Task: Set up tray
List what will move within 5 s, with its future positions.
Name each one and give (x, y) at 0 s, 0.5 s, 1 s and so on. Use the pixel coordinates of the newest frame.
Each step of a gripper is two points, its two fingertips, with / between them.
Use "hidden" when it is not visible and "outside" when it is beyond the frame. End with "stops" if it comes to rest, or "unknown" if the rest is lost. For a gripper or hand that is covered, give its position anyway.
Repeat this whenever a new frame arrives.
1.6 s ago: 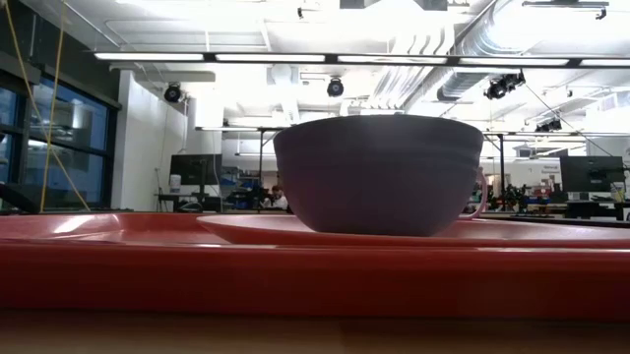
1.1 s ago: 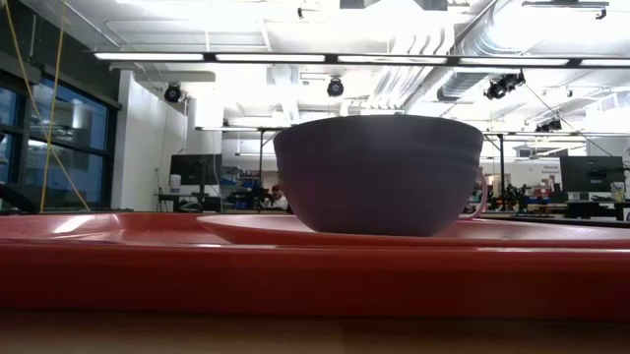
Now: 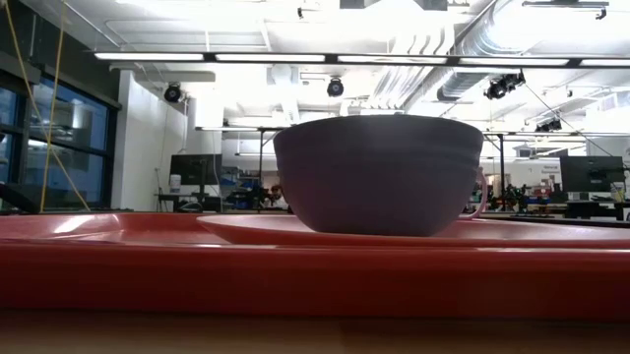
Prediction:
robot's right gripper: outside outside (593, 67)/(593, 67) outside outside outside outside outside outside outside outside

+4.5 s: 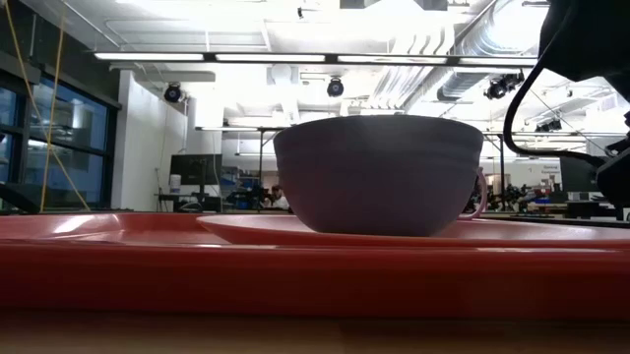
light teal cloth napkin: hidden hidden hidden hidden hidden (591, 183) (541, 97) (512, 45) hidden hidden hidden
robot's right gripper: outside outside outside outside outside outside (626, 32)/(626, 32) outside outside outside outside

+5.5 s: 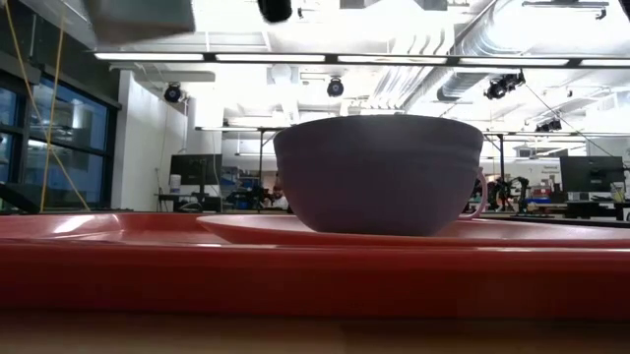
light teal cloth napkin: (140, 16) (105, 50) (72, 82) (49, 106) (59, 148) (61, 149) (66, 158) (72, 167) stops
robot's left gripper: outside outside outside outside outside outside outside outside outside (97, 7)/outside (97, 106)/(57, 67)
robot's right gripper: outside outside (117, 29)/(117, 29) (80, 46)/(80, 46) (90, 81)/(90, 81) (95, 84)/(95, 85) (89, 69)/(106, 102) (133, 56)/(148, 91) outside outside outside

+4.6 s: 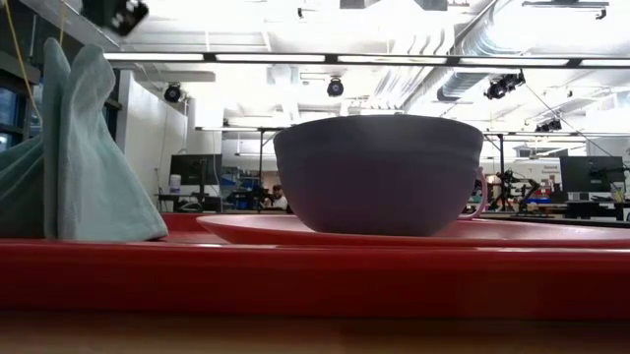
light teal cloth napkin: (73, 169) (73, 169) (73, 169) (73, 169) (73, 169) (67, 171) (67, 184) (69, 191) (69, 191) (70, 193) (75, 200)
robot's left gripper: (102, 25)/outside (95, 117)/(59, 78) (82, 105)/(76, 98) (97, 138)/(58, 114) (99, 108)/(30, 43) (99, 158)/(49, 109) (81, 141)/(17, 75) (83, 184)/(40, 153) (90, 208)/(50, 192) (87, 240)/(49, 236) (69, 238)/(67, 238)

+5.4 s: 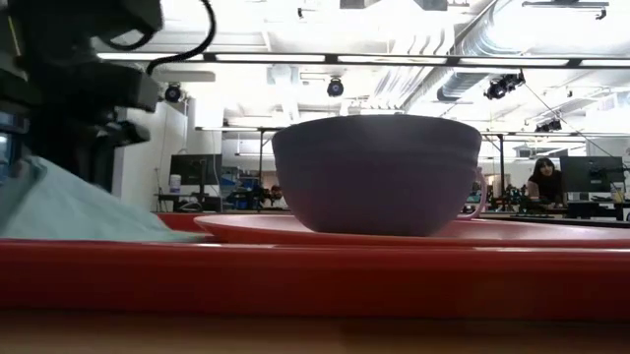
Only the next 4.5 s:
light teal cloth napkin: (71, 212) (96, 212) (122, 212) (120, 218) (128, 224) (130, 226) (116, 230) stops
robot's left gripper: (84, 206)/(81, 206) (123, 178)/(120, 178) (150, 178)/(146, 179) (157, 177)/(154, 177) (191, 195)/(188, 196) (233, 194)/(213, 200) (254, 190)/(212, 203) (199, 200)/(197, 200) (174, 189)/(174, 189) (122, 178)/(122, 178)

